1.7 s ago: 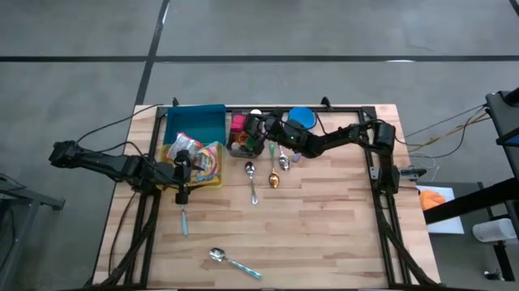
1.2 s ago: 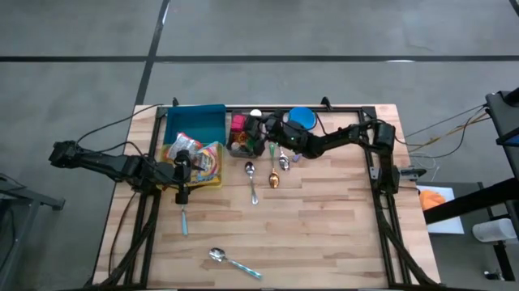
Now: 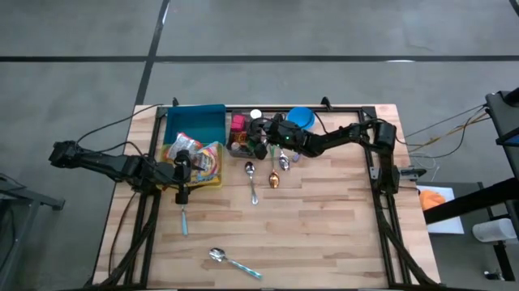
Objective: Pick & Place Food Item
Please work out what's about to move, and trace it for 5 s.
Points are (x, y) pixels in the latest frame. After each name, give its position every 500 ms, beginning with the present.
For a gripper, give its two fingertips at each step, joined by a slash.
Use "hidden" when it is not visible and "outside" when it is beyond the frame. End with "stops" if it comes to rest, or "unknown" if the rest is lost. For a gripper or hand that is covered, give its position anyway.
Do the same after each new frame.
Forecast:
robot's right gripper: (247, 137)/(254, 126) (246, 138)/(255, 125) (246, 138)/(254, 124) (245, 135)/(253, 120) (245, 135)/(253, 119) (252, 133)/(263, 118) (270, 133)/(285, 124) (289, 136)/(306, 135) (294, 139)/(310, 143) (296, 140)/(312, 144) (298, 142)/(314, 146)

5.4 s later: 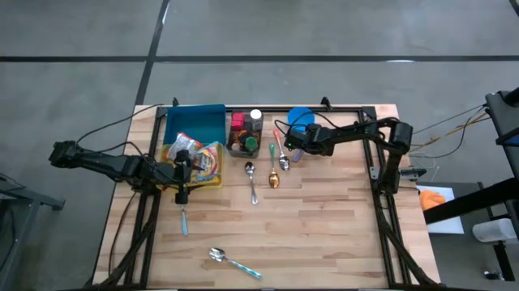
purple-handled spoon: (304, 144) (305, 145) (306, 146) (306, 147) (306, 149) (304, 150) (298, 149) (291, 144) (275, 135) (261, 128) (242, 125)
robot's right gripper: (301, 143)/(312, 145) (305, 142)/(308, 143) (307, 142)/(307, 142) (306, 144)/(306, 144) (304, 145)/(305, 145) (304, 144)/(304, 144) (302, 144)/(302, 144) (287, 135)/(287, 135) (266, 127)/(266, 127) (252, 120)/(252, 120) (230, 116)/(230, 116)

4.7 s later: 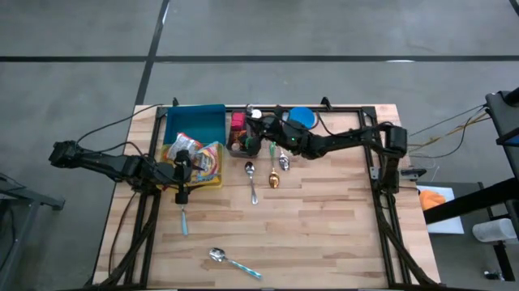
purple-handled spoon: (255, 125) (232, 125) (218, 124) (216, 128) (216, 129) (216, 129) (213, 131) (206, 134) stops
robot's right gripper: (247, 118)/(247, 118) (221, 116)/(221, 116) (211, 118)/(211, 118) (209, 123)/(209, 123) (212, 126)/(212, 126) (212, 126)/(212, 126) (211, 127)/(213, 123) (210, 128)/(214, 122) (206, 126)/(210, 119) (205, 125)/(209, 118) (221, 128)/(226, 122)

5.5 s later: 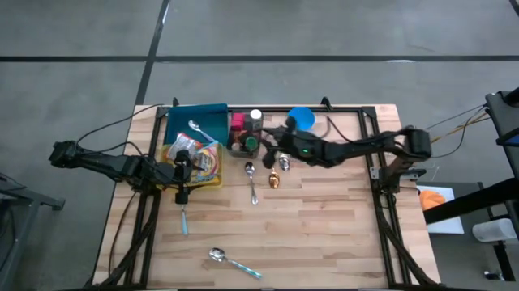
robot's left gripper: (205, 170)/(204, 185) (205, 170)/(204, 185) (205, 170)/(204, 185) (205, 170)/(204, 185) (205, 170)/(204, 185) (205, 170)/(204, 185) (205, 170)/(204, 185) (205, 173)/(204, 187) (210, 161)/(213, 176) (211, 154)/(216, 168) (230, 154)/(235, 169)
robot's right gripper: (256, 135)/(260, 129) (292, 148)/(295, 140) (315, 145)/(318, 137) (319, 147)/(322, 140) (328, 147)/(332, 140) stops

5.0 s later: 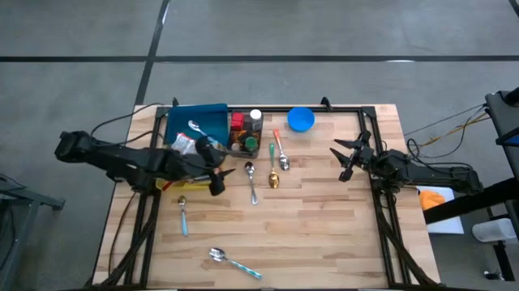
light-blue-handled spoon: (183, 216) (183, 216) (183, 216) (183, 216) (183, 216) (184, 216) (184, 216) (184, 216) (186, 215) (195, 205) (212, 180)
robot's left gripper: (230, 154)/(235, 169) (221, 161)/(231, 172) (188, 193)/(202, 197) (175, 213)/(190, 212) (175, 215)/(190, 212) (182, 213)/(192, 211) (182, 213)/(190, 212) (185, 213)/(186, 213) (186, 213)/(186, 213) (203, 203)/(203, 203) (218, 174)/(218, 174)

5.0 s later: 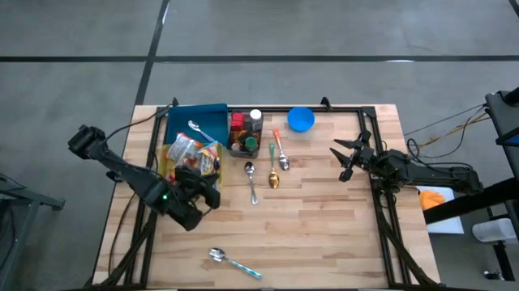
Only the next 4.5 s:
light-blue-handled spoon: (212, 180) (213, 142) (215, 117) (218, 118) (221, 125) (220, 130) stops
robot's left gripper: (218, 174)/(218, 174) (214, 137)/(214, 137) (217, 108)/(217, 109) (216, 112)/(216, 112) (216, 121)/(217, 121) (214, 120)/(220, 123) (214, 120)/(220, 123) (214, 118)/(220, 122) (221, 145)/(226, 153) (230, 202)/(230, 220)

